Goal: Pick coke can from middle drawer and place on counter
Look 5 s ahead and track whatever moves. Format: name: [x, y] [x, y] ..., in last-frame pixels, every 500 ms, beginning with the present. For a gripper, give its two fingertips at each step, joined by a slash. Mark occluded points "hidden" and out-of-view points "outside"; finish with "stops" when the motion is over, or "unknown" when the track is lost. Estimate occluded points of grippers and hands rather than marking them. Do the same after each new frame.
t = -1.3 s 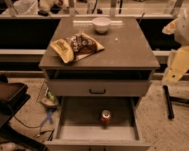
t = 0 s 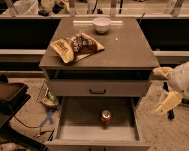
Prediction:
robot gripper: [153, 70]/[155, 113] [151, 88]/[147, 130] [150, 93]/[144, 135] [148, 95]/[142, 136] [141, 101]/[135, 138] [135, 106]/[129, 140] [130, 108]/[123, 139] [126, 107]/[119, 138] [116, 105]/[109, 134] [108, 105]/[103, 129] [104, 108]/[100, 124]

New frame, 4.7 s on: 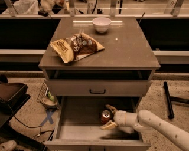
red coke can: [105, 117] [105, 118] [107, 116] [109, 114] [112, 111] [124, 95] [135, 82] [147, 69] [151, 55] [141, 48] [129, 47]
robot gripper: [106, 106]/[101, 128] [103, 109]/[100, 123] [104, 108]/[102, 119] [106, 105]/[105, 116] [109, 101]/[107, 113] [121, 85]/[120, 96] [133, 70]/[132, 81] [144, 56]/[144, 67] [149, 42]/[147, 51] [139, 36]/[137, 45] [127, 36]/[125, 43]

